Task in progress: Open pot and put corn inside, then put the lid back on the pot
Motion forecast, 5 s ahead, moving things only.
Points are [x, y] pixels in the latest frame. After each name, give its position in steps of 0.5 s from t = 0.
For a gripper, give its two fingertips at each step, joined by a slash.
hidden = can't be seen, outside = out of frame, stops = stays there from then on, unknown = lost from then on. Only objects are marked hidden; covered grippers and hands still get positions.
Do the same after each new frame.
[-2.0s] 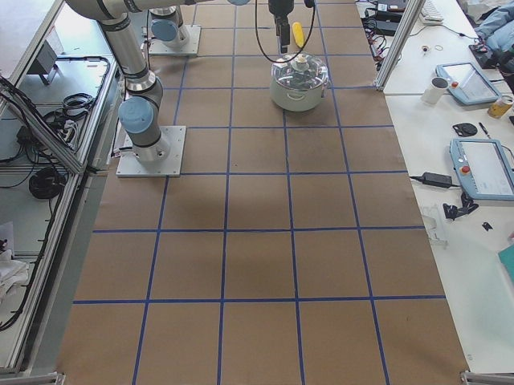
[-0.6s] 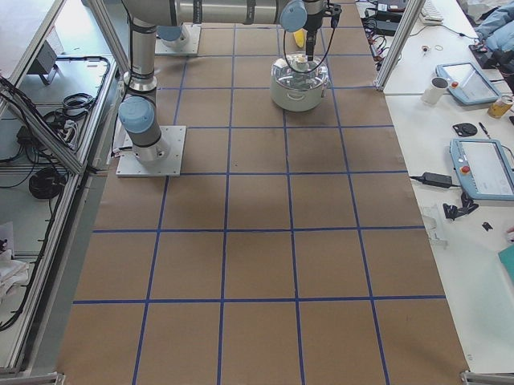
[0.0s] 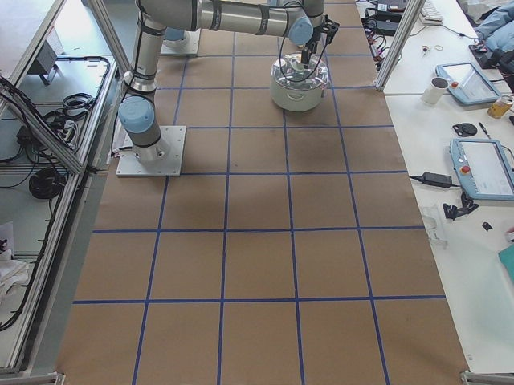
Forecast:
glass pot lid: [300, 71] [300, 71] [299, 69] [298, 65] [297, 61] [296, 66] [295, 85] [294, 104] [294, 115] stops
robot's left gripper: outside/[303, 3] [287, 17]/[303, 20] [292, 24]/[308, 25] [294, 28]/[310, 29] [293, 32]/[308, 33] [291, 35]/[307, 36] [295, 37]/[303, 37] [299, 24]/[304, 24] [304, 22]/[310, 21] [300, 42]/[307, 41] [292, 57]/[299, 57]
robot's right gripper: [313, 54]/[306, 68] [310, 56]/[303, 69] [306, 61]/[300, 71] [302, 61]/[298, 69] [300, 55]/[296, 63] [300, 51]/[297, 60] [301, 72]/[301, 81] [298, 93]/[300, 103] [297, 102]/[301, 112] stops

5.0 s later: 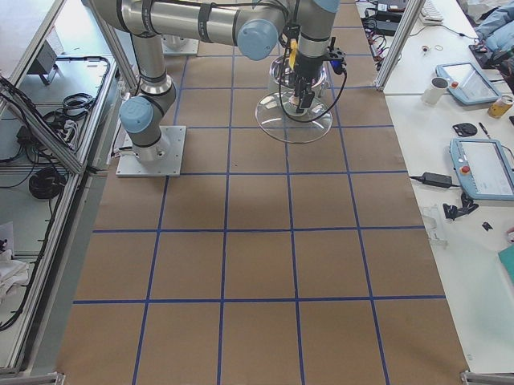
glass pot lid: [294, 118] [294, 117] [295, 115] [298, 103] [300, 91] [302, 77] [303, 67] [301, 65] stops
yellow corn cob: [293, 55] [294, 65] [294, 75] stops
robot's left gripper: [292, 57]/[299, 57] [292, 72]/[299, 72] [292, 77]/[303, 77] [290, 68]/[309, 66] [294, 54]/[311, 54] [304, 22]/[315, 26] outside/[303, 2] outside outside outside outside
robot's right gripper: [297, 103]/[300, 113] [297, 103]/[300, 113] [298, 102]/[300, 112] [300, 94]/[302, 104] [305, 77]/[305, 87] [308, 63]/[307, 71] [306, 56]/[304, 64] [301, 54]/[299, 61] [302, 55]/[300, 63] stops

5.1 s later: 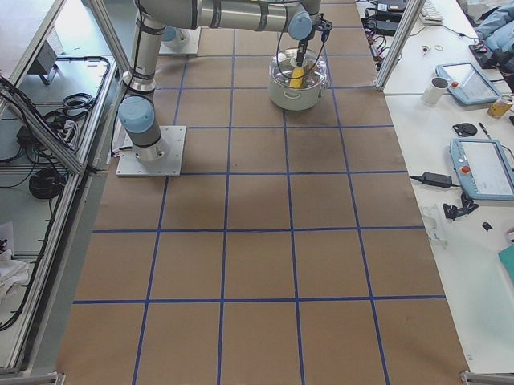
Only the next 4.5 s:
robot's right gripper: [301, 59]/[299, 66] [301, 60]/[299, 68] [300, 61]/[298, 68] [301, 59]/[299, 67] [307, 51]/[304, 62] [304, 44]/[304, 58] [289, 41]/[290, 56] [285, 41]/[286, 57] stops

